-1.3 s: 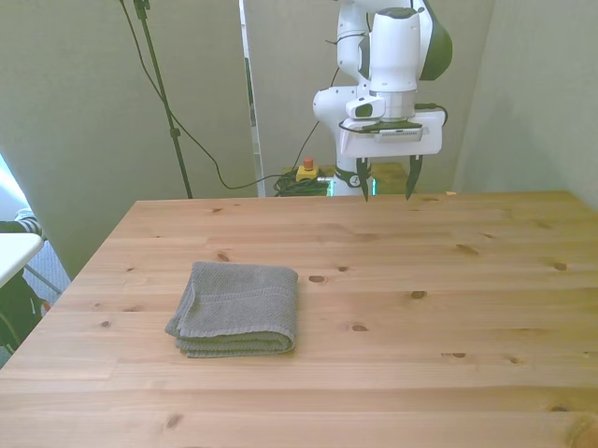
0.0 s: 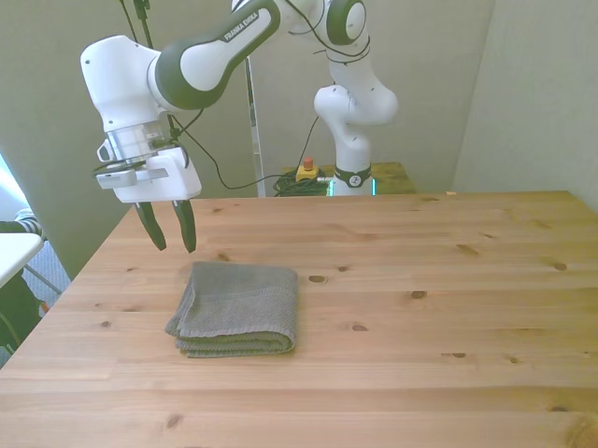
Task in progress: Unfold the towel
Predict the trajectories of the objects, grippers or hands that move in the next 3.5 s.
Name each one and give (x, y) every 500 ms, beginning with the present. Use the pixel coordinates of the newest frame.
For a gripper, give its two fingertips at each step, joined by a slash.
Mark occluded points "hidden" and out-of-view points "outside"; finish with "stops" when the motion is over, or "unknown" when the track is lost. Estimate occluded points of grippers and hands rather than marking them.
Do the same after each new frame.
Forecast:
gray towel: (238, 309) (238, 309) (238, 309) (238, 309) (238, 308) (241, 307) (260, 308) (293, 304)
gripper: (162, 248)/(189, 250) (188, 273)/(218, 271) (202, 277)/(232, 274) (204, 275)/(230, 272) (211, 271)/(221, 270) (219, 266)/(219, 266) (285, 259)/(285, 259) (367, 246)/(367, 246)

